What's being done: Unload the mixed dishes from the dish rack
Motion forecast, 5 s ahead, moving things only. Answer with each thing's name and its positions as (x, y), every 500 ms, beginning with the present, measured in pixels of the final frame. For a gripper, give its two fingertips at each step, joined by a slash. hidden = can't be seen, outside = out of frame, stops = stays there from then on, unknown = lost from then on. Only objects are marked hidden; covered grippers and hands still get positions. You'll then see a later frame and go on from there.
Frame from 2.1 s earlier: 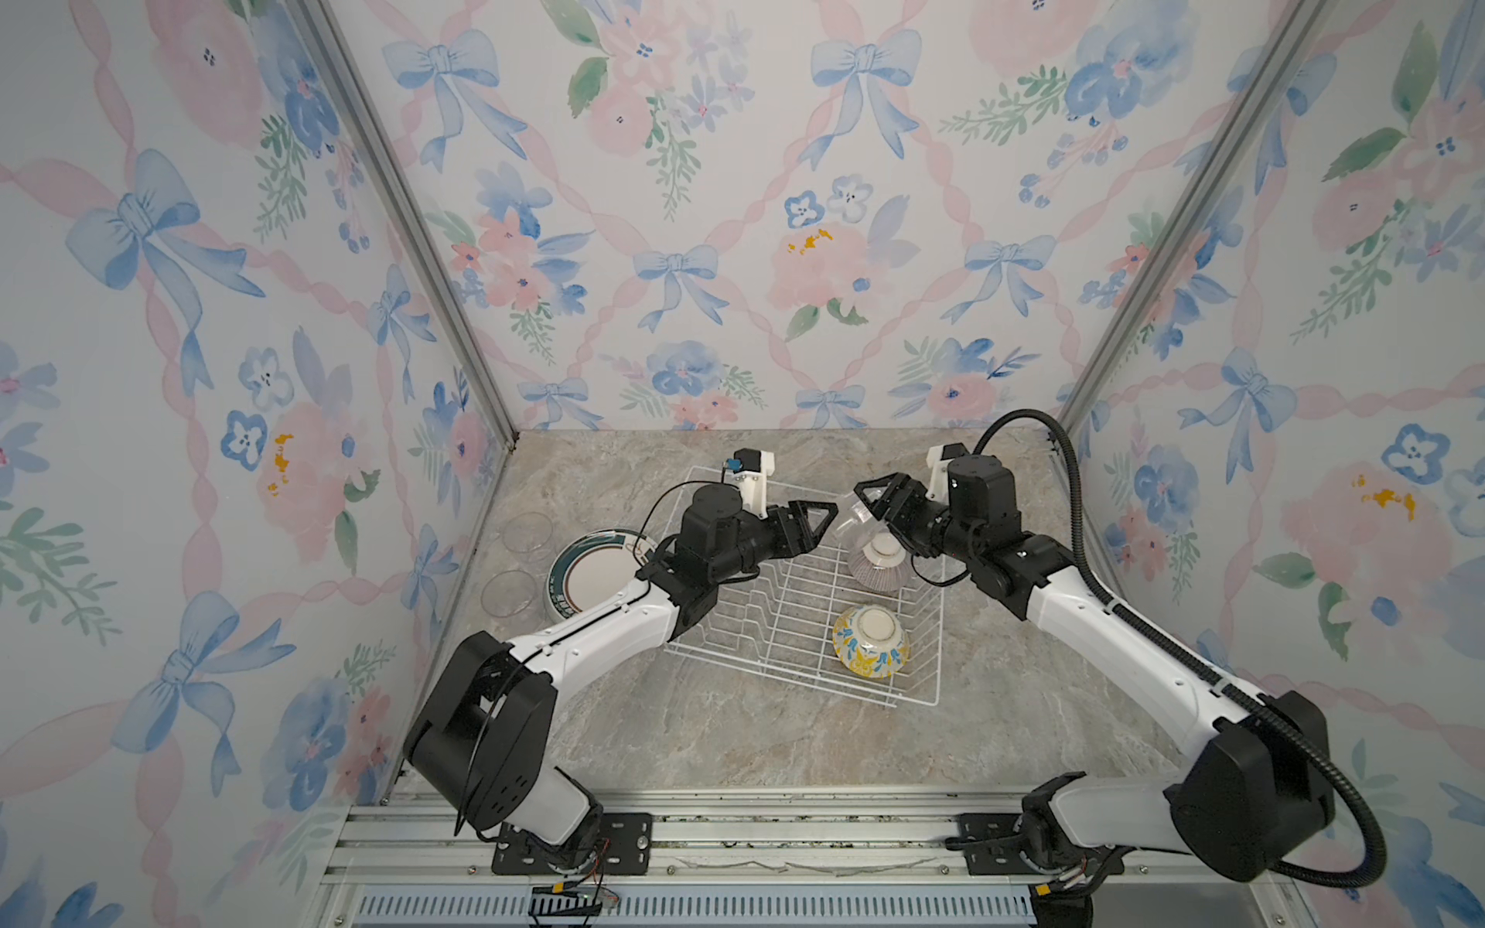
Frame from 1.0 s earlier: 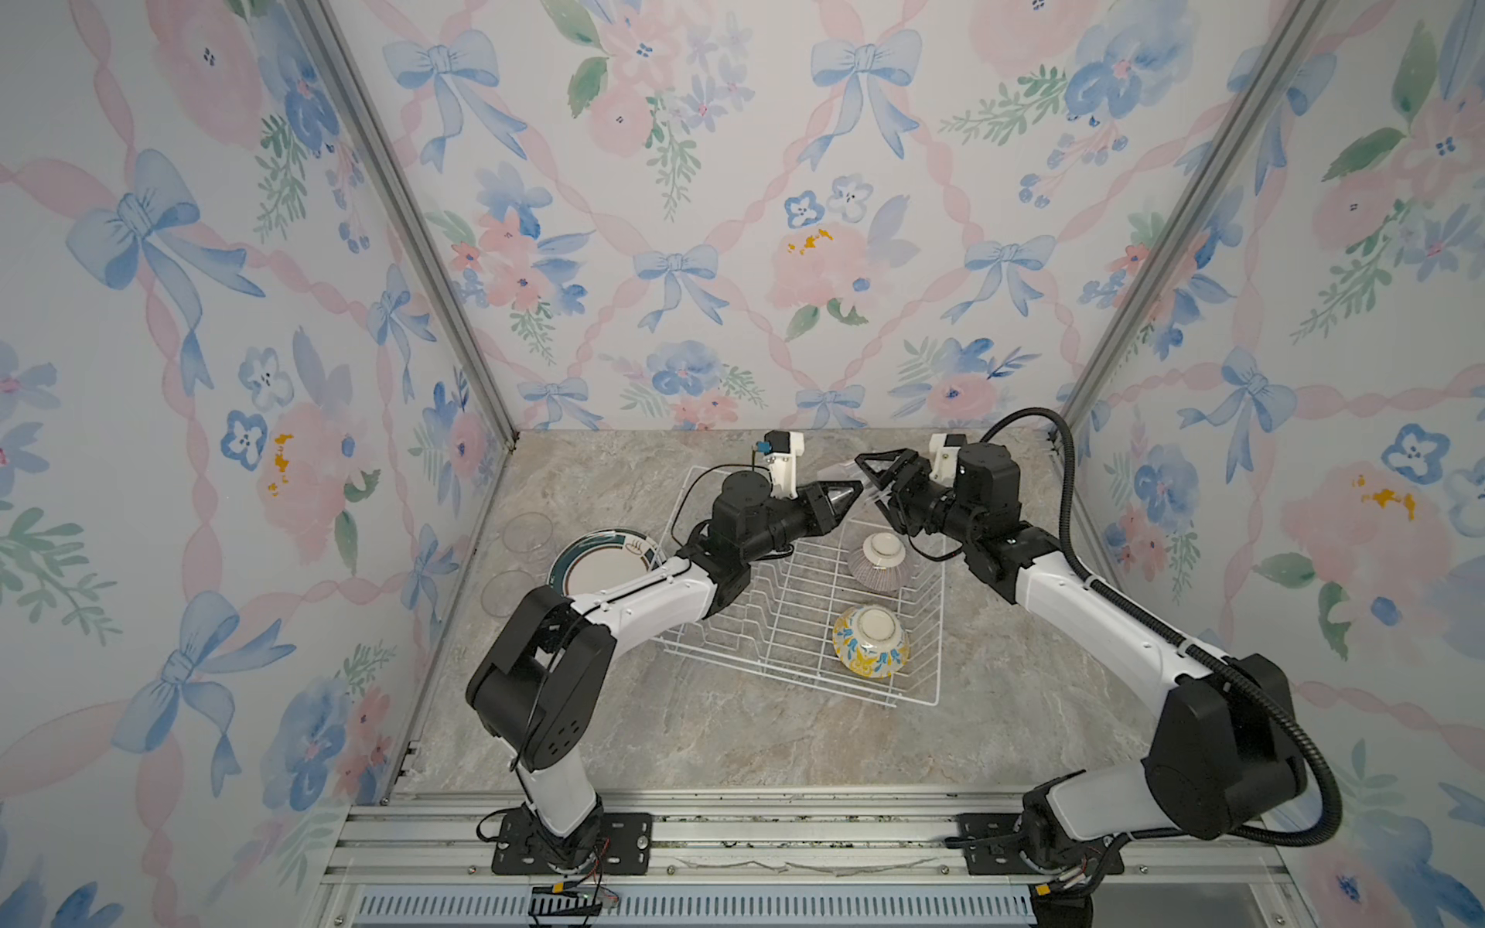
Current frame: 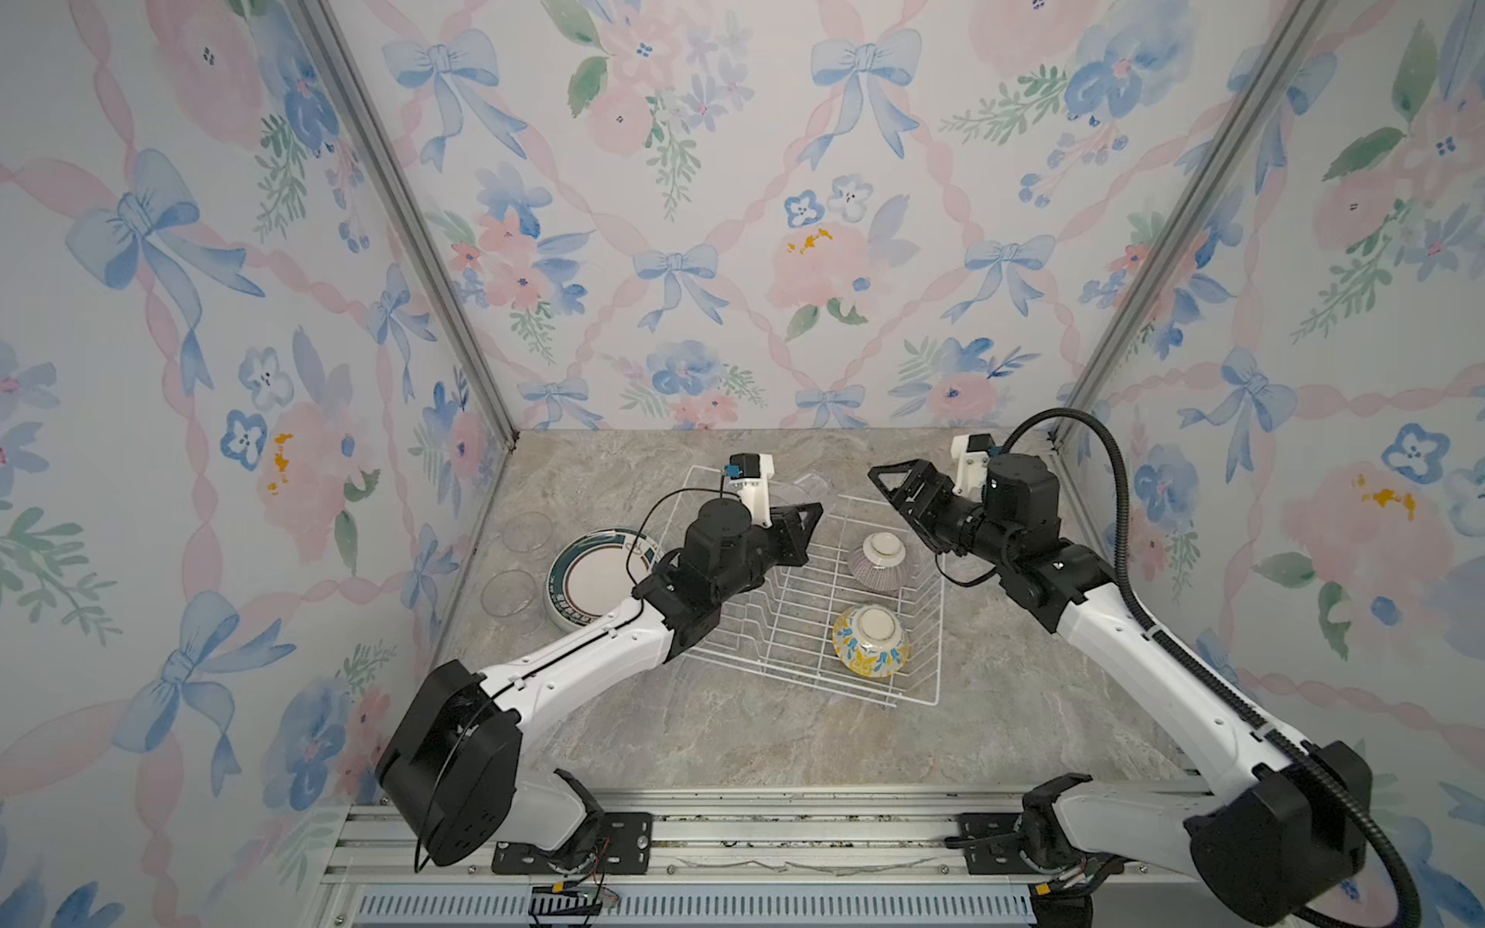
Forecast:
clear glass cup: (803, 499) (690, 526) hidden hidden hidden hidden hidden hidden (550, 657) stops
robot's left gripper: (816, 508)/(818, 508) (728, 540)/(731, 540) (573, 571)/(576, 569) (566, 624)/(569, 622) (571, 615)/(574, 614) (579, 615)/(582, 614) (599, 604)/(603, 603) (612, 630)/(614, 629) (582, 644)/(589, 641) (553, 650)/(611, 621) (551, 631)/(611, 604)
robot's right gripper: (870, 473)/(898, 506) (899, 505)/(938, 525) (908, 536)/(954, 545) (906, 551)/(954, 554) (911, 551)/(962, 556) (914, 548)/(964, 555) stops

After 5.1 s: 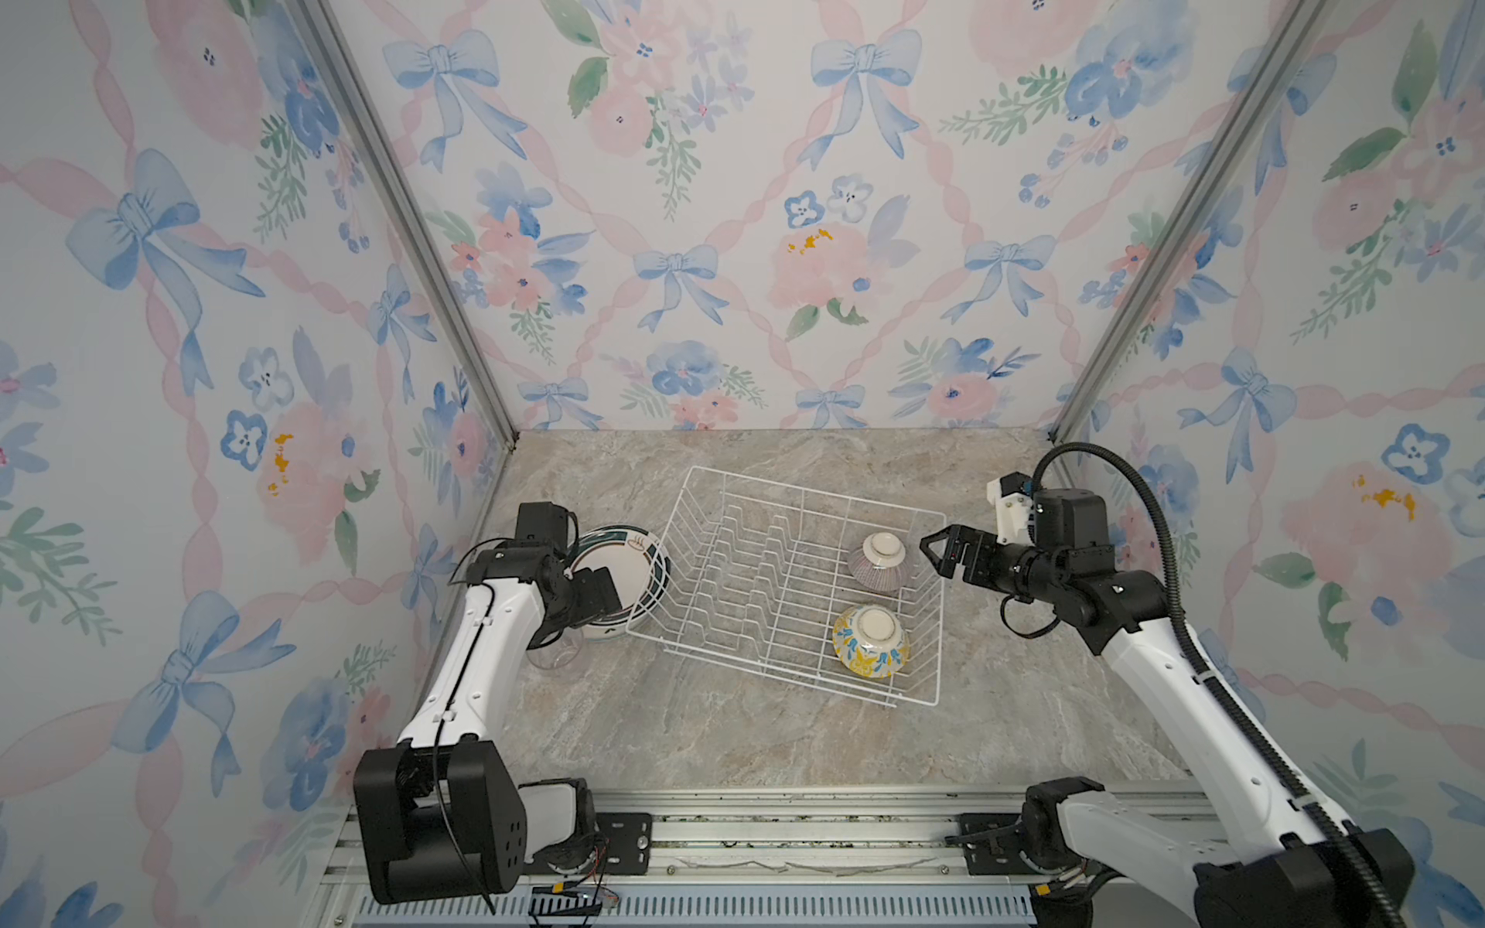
yellow and blue patterned bowl: (870, 640) (870, 640) (870, 640) (870, 640) (870, 640) (873, 632) (879, 617) stops
robot's left gripper: (551, 631)/(611, 604) (595, 570)/(657, 552) (706, 564)/(768, 560) (754, 571)/(813, 571) (766, 570)/(824, 570) (776, 574)/(834, 576) (800, 590)/(856, 593) (824, 605)/(877, 599) (841, 625)/(889, 613) stops
robot's right gripper: (923, 543)/(971, 557) (920, 546)/(968, 560) (918, 564)/(969, 579) (927, 590)/(966, 601) (932, 595)/(958, 602) (933, 576)/(939, 577) (929, 548)/(940, 549) (936, 511)/(994, 521) (944, 557)/(996, 568) (950, 579)/(1003, 590) (951, 587)/(1005, 599)

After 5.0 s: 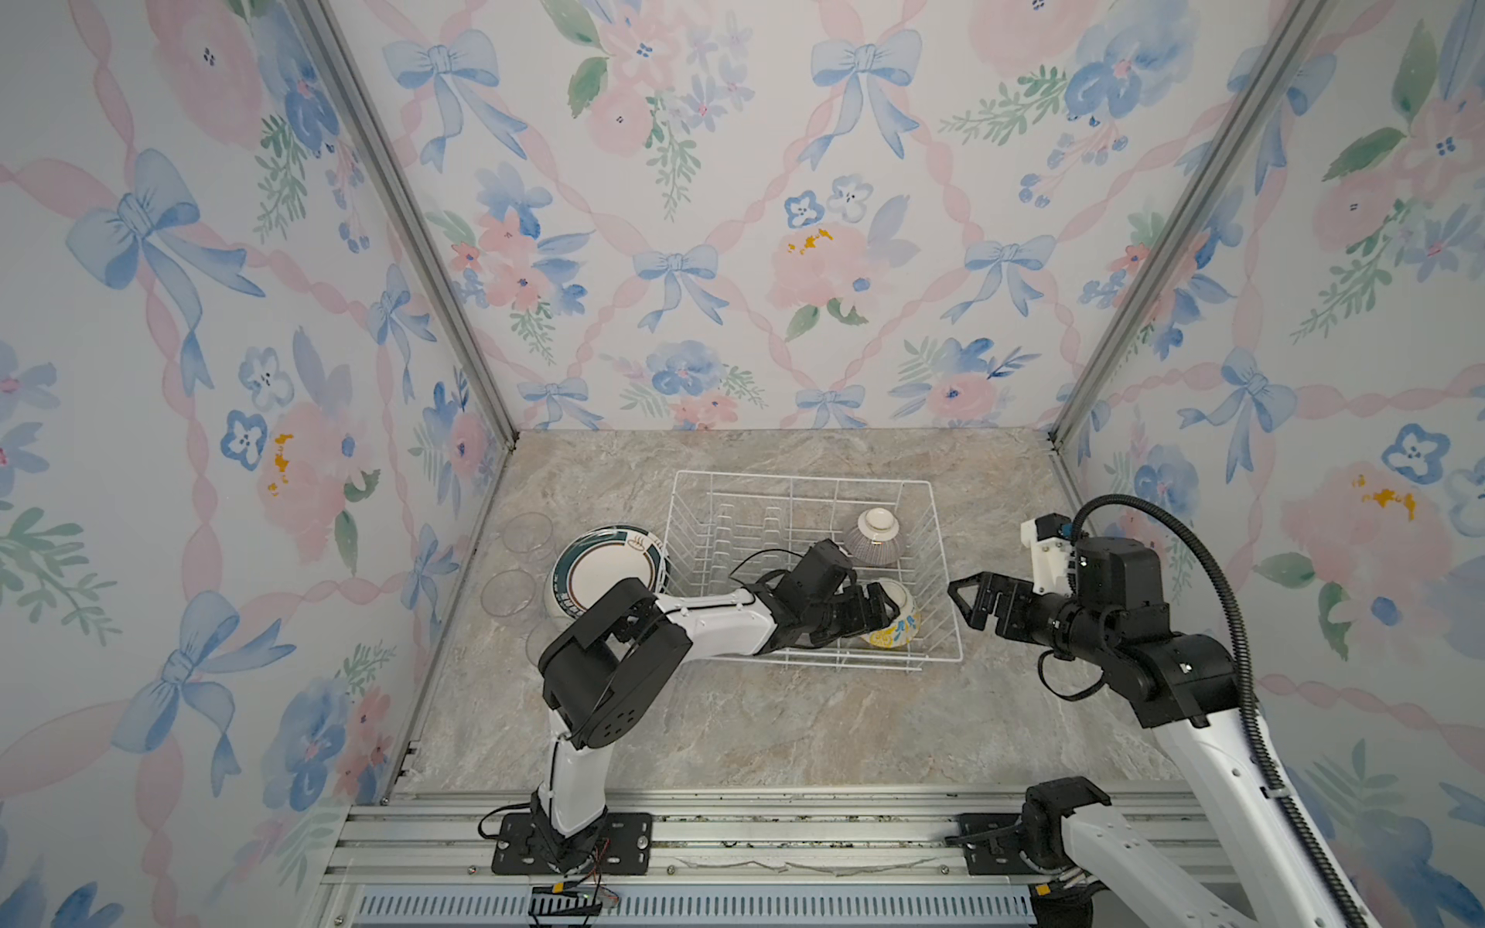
yellow and blue patterned bowl: (882, 612) (882, 610) (878, 610) (879, 610) (884, 609) (889, 606) (893, 607) (898, 607) (908, 602) (914, 598) (919, 595)
robot's left gripper: (852, 625)/(897, 610) (852, 623)/(897, 612) (845, 590)/(894, 582) (839, 598)/(889, 589) (848, 605)/(897, 594) (854, 603)/(902, 590) (860, 608)/(900, 591) (866, 607)/(900, 588) (882, 597)/(911, 579) (894, 593)/(916, 577) (904, 590)/(916, 581)

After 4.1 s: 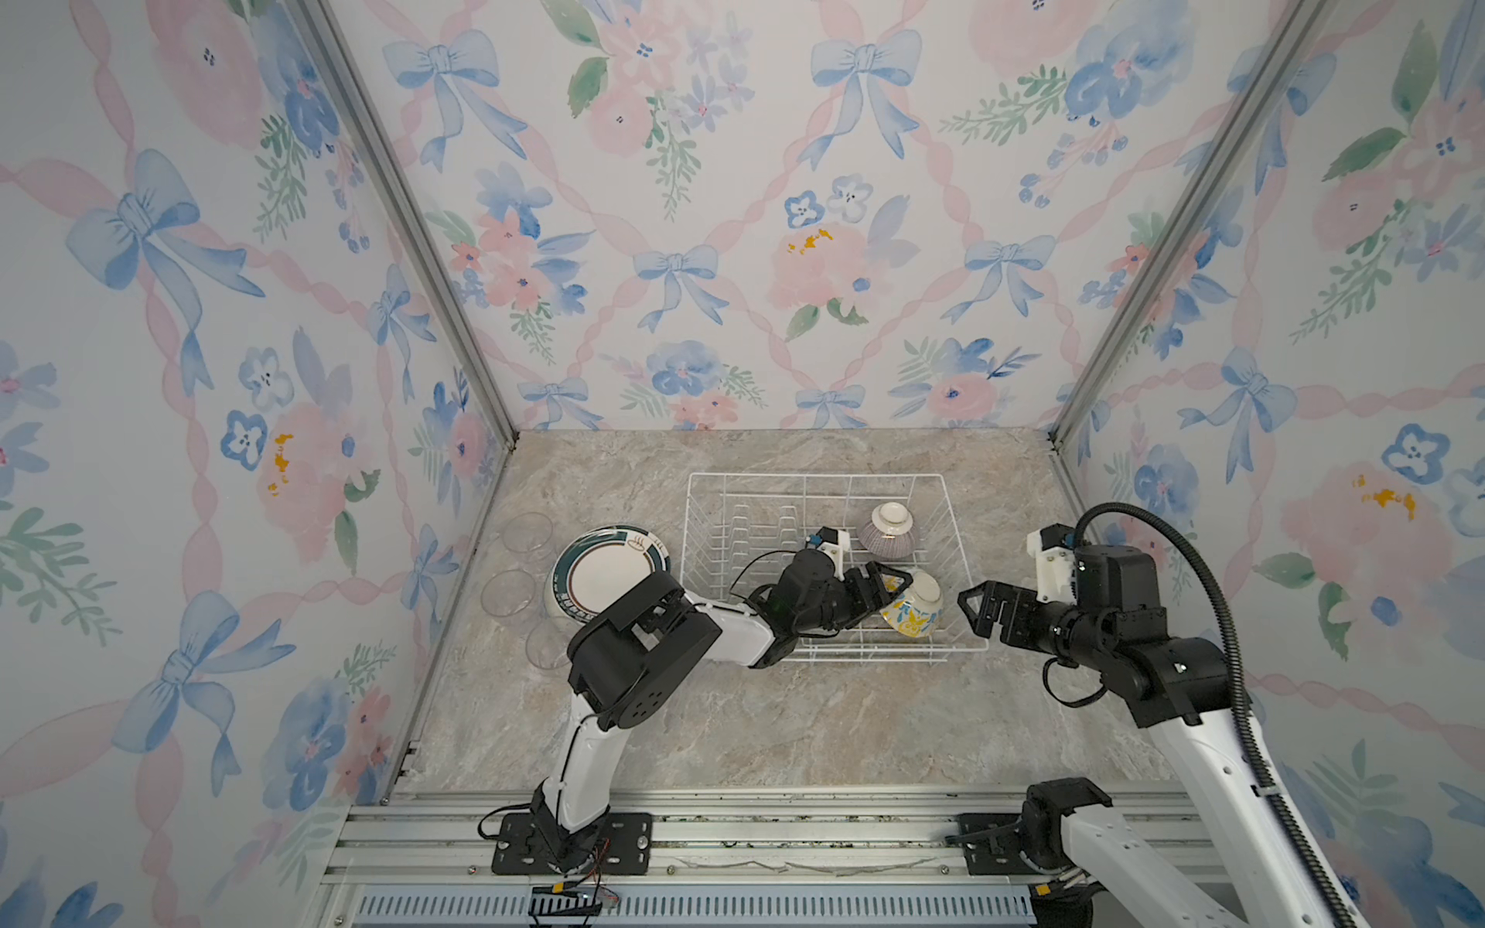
yellow and blue patterned bowl: (910, 601) (915, 598) (920, 594) (922, 590) (916, 582) (905, 570) (872, 534) hidden hidden hidden (657, 492)
robot's left gripper: (884, 599)/(912, 581) (898, 593)/(918, 578) (905, 587)/(916, 579) (922, 572)/(928, 567) (925, 560)/(927, 559) (919, 560)/(921, 559) (884, 525)/(887, 525) (737, 504)/(740, 503) (658, 489)/(661, 488) (666, 475)/(669, 475) (673, 484)/(676, 484)
robot's right gripper: (961, 598)/(1017, 611) (962, 597)/(1019, 611) (963, 599)/(1021, 614) (964, 602)/(1022, 617) (966, 601)/(1024, 617) (969, 600)/(1027, 616) (964, 591)/(1019, 610) (947, 570)/(997, 590) stops

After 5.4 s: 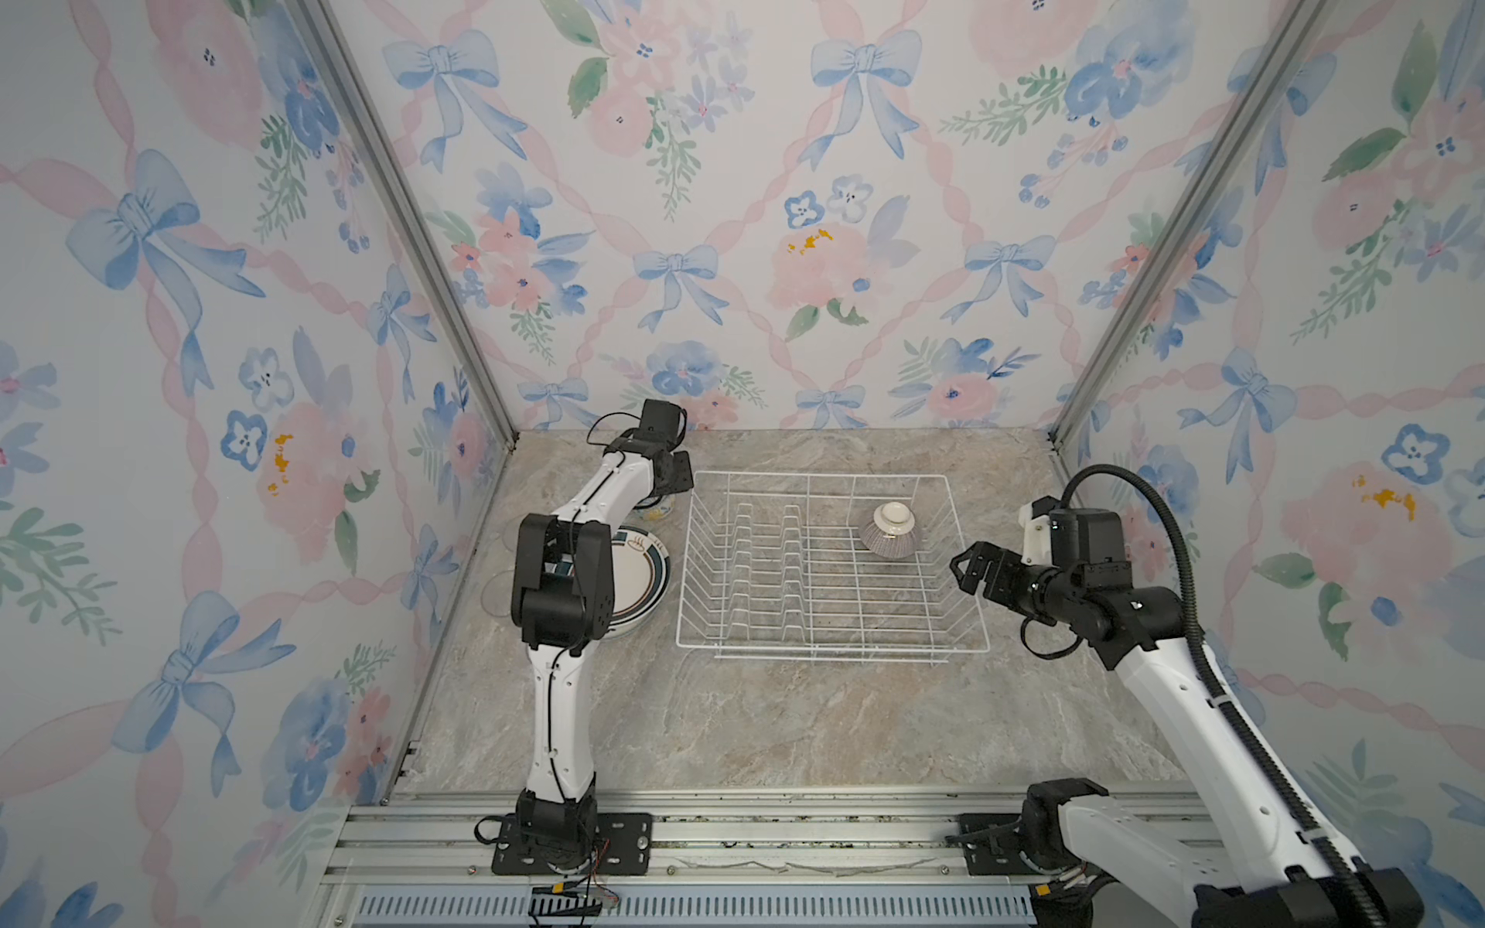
robot's left gripper: (660, 482)/(680, 478) (640, 476)/(690, 467) (637, 466)/(689, 451) (755, 467)/(812, 463) (829, 505)/(881, 500) (851, 517)/(897, 504) (858, 523)/(902, 507) stops
robot's right gripper: (953, 563)/(1007, 585) (955, 556)/(1009, 578) (956, 544)/(1010, 567) (981, 532)/(1034, 561) (972, 545)/(1021, 574) stops

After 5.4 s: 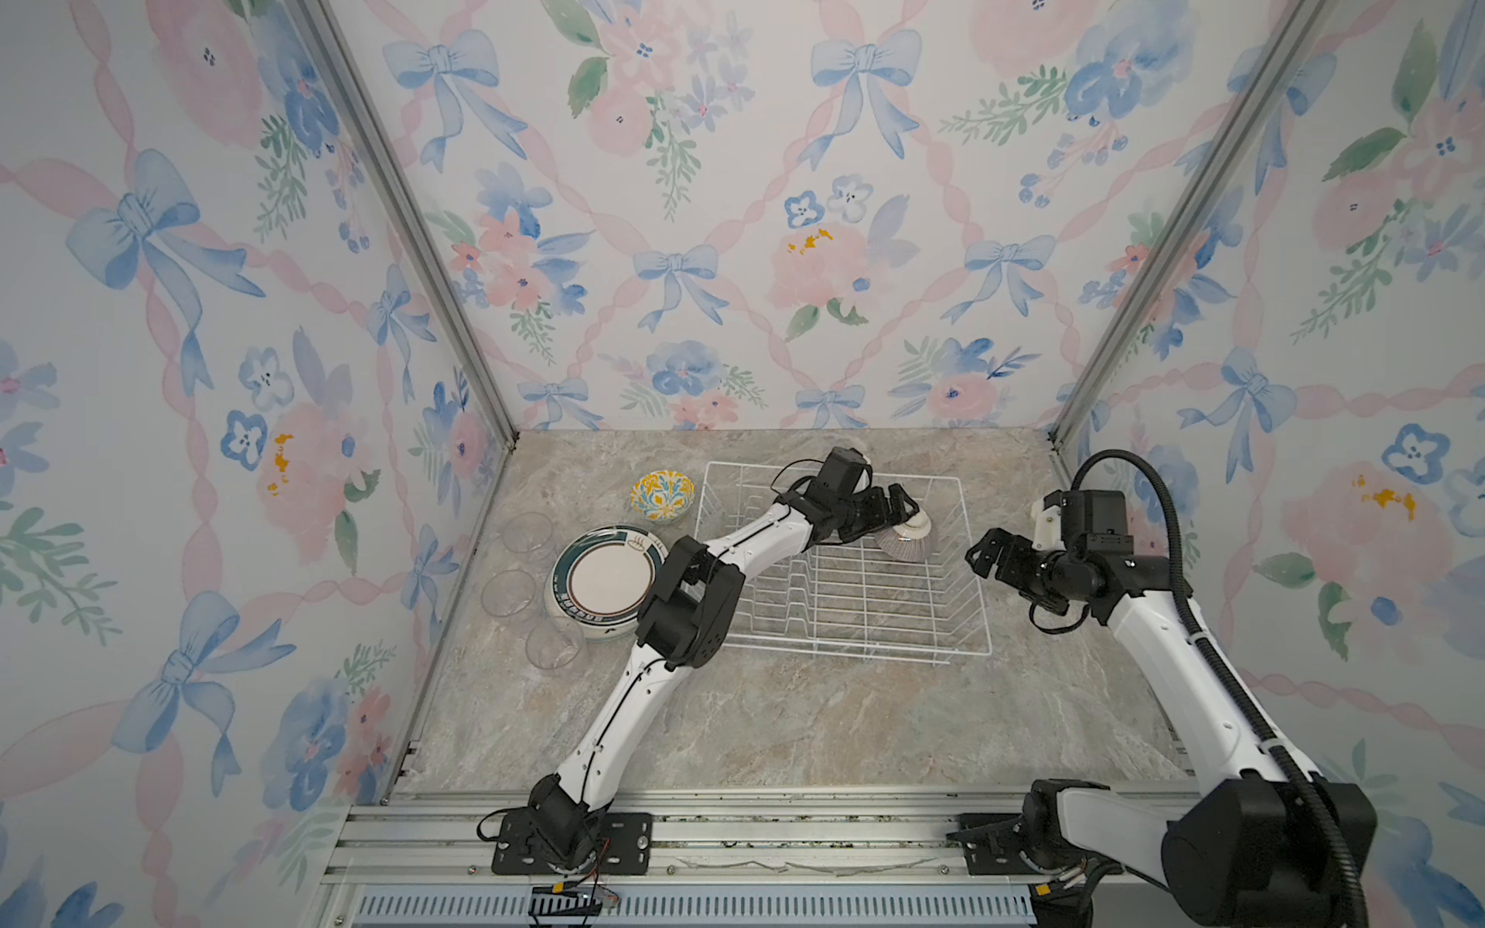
pale mauve bowl: (905, 534) (905, 536) (911, 539) (917, 542) (923, 545) (926, 544) (923, 540) (907, 530) (891, 520) (825, 494) (742, 462)
robot's left gripper: (878, 525)/(919, 509) (878, 528)/(917, 511) (885, 537)/(917, 517) (894, 540)/(920, 519) (907, 530)/(926, 513) (918, 531)/(930, 520) (932, 521)/(934, 519) (930, 522)/(932, 521) (908, 517)/(911, 516) (847, 475)/(850, 474) (736, 429)/(739, 428)

